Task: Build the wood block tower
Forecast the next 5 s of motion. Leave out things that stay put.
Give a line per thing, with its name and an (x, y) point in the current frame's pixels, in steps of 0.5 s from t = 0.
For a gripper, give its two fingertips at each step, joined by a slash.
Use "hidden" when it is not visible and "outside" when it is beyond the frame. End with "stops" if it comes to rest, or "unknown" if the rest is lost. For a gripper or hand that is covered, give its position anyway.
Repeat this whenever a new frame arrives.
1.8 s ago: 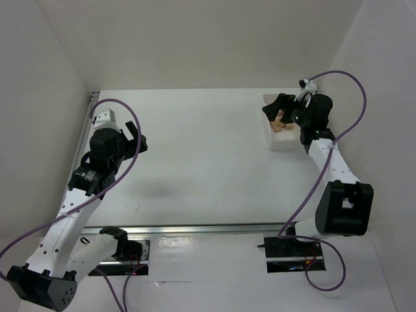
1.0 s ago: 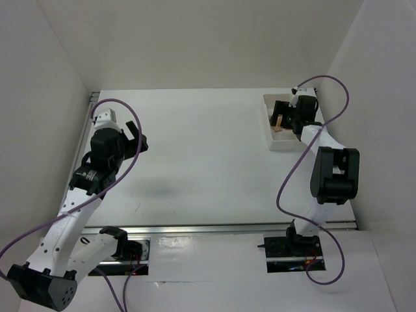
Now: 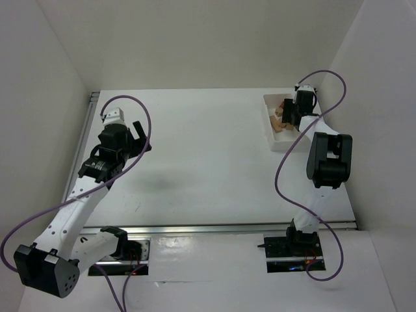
white plastic bin: (283, 123) (280, 120) (268, 115) (250, 116) (235, 120) (222, 127) (213, 130) (216, 135) (218, 135) (221, 124) (216, 125)
small wooden cube: (289, 126) (286, 125) hidden hidden hidden hidden hidden hidden hidden (196, 159) (196, 159)
small wooden cube: (282, 124) (278, 121) hidden hidden hidden hidden hidden hidden hidden (188, 153) (188, 153)
small wooden cube: (279, 112) (278, 110) hidden hidden hidden hidden hidden (198, 128) (195, 130) hidden (194, 131)
long wooden block: (276, 124) (271, 121) (262, 119) hidden hidden (202, 129) hidden (189, 141) (185, 143) stops
long wooden block: hidden (286, 116) hidden hidden hidden hidden hidden hidden hidden hidden (194, 146)
reddish-brown triangular block: (284, 106) (285, 105) hidden hidden (214, 113) (200, 119) (193, 122) (191, 122) (190, 122) hidden (188, 122)
robot's right gripper: (287, 118)/(301, 119) (293, 119)/(293, 119) (297, 106)/(297, 106) (255, 108)/(256, 107) (229, 112)/(229, 111) (214, 122)/(214, 122) (203, 129)/(203, 128) (197, 141)/(197, 139) (201, 141)/(201, 139) (202, 114)/(202, 113) (231, 90)/(231, 90)

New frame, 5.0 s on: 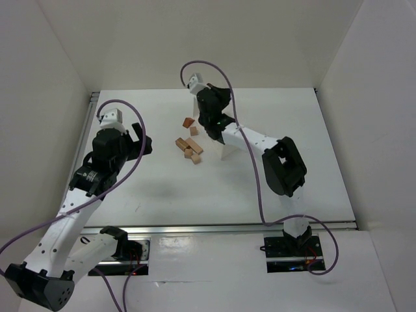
white plastic bin: (216, 125) (216, 126) (217, 126) (227, 120) (257, 117) (274, 119) stops
robot's left gripper: (128, 144)/(150, 139) (129, 146)/(151, 140) (128, 146)/(151, 140) (128, 145)/(151, 140) (130, 146)/(153, 141) (132, 148)/(155, 143) (134, 148)/(157, 144) (141, 147)/(164, 144) (148, 152)/(170, 149) stops
robot's right gripper: (229, 90)/(229, 90) (208, 110)/(215, 101) (206, 125)/(214, 116) (226, 110)/(227, 109) (270, 108)/(271, 108) (286, 115)/(292, 114) (272, 105)/(290, 102) (201, 132)/(214, 120) (196, 160)/(207, 150) (191, 165)/(200, 157) (193, 162)/(198, 158)

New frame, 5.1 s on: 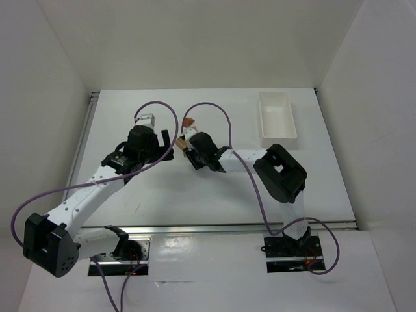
small wooden cube: (188, 153) (188, 153) (188, 153) (188, 153) (188, 153) (188, 153) (188, 153) (193, 156) (210, 162) hidden hidden
robot's left gripper: (151, 153)/(173, 150) (159, 153)/(180, 152) (175, 148)/(193, 148) (182, 150)/(197, 151) (184, 149)/(198, 149) (182, 149)/(196, 150) (183, 150)/(193, 150) (186, 152)/(192, 152) (206, 160)/(212, 160) (217, 153)/(224, 153) (214, 153)/(221, 153)
robot's right gripper: (192, 162)/(198, 158) (205, 157)/(211, 153) (223, 157)/(229, 155) (224, 158)/(231, 156) (221, 158)/(234, 154) (229, 146)/(245, 142) (233, 147)/(250, 144) (236, 148)/(253, 145) (237, 148)/(254, 146) stops

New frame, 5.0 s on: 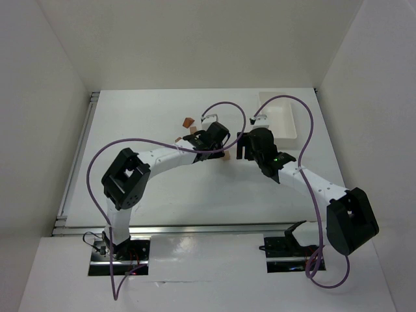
robot's left gripper: (215, 153)/(221, 152) (213, 152)/(220, 150) (213, 156)/(219, 155) (214, 158)/(221, 156) (215, 158)/(221, 156) (215, 157)/(224, 154) (208, 149)/(219, 145) (189, 125)/(202, 121) (185, 127)/(197, 124) (187, 132)/(197, 130) (189, 129)/(195, 128)

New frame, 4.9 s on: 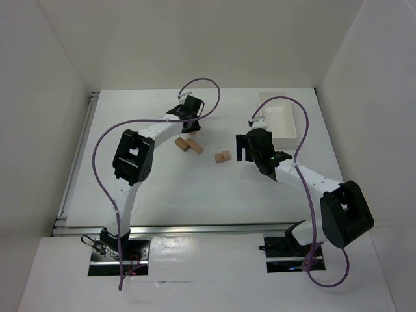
small wooden cube: (193, 130) hidden hidden hidden hidden hidden hidden (213, 158) stops
robot's left gripper: (189, 129)/(195, 128) (192, 135)/(199, 134) (203, 152)/(210, 151) (206, 159)/(213, 158) (209, 158)/(215, 157) (209, 156)/(215, 156) (207, 156)/(218, 155) (210, 151)/(210, 151) (200, 151)/(200, 151) (204, 155)/(204, 155) (207, 156)/(207, 156)
robot's right gripper: (241, 151)/(260, 149) (240, 151)/(260, 150) (239, 152)/(259, 150) (239, 153)/(258, 151) (239, 153)/(258, 151) (239, 153)/(258, 151) (239, 153)/(258, 151) (238, 155)/(254, 152) (235, 164)/(238, 162) (231, 166)/(231, 166) (226, 164)/(227, 164)

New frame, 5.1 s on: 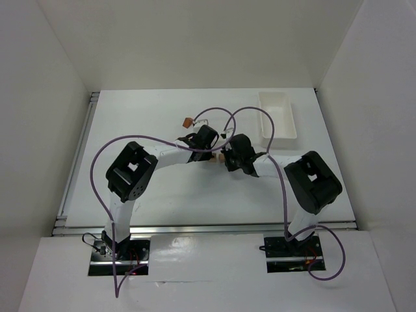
robot's left gripper: (207, 156)/(207, 156) (209, 156)/(209, 156) (210, 156)/(210, 156) (211, 157)/(211, 157) (211, 157)/(211, 157) (212, 157)/(212, 157) (212, 156)/(212, 156) (208, 155)/(210, 155) (179, 142)/(199, 138) (143, 160)/(164, 152) (139, 167)/(160, 159)
robot's right gripper: (226, 164)/(226, 164) (225, 161)/(226, 161) (225, 160)/(225, 160) (235, 150)/(236, 150) (238, 157)/(239, 157) (236, 156)/(237, 156) (236, 156)/(236, 156) (238, 155)/(241, 155) (229, 145)/(243, 140) (195, 148)/(204, 134) (192, 149)/(198, 138)

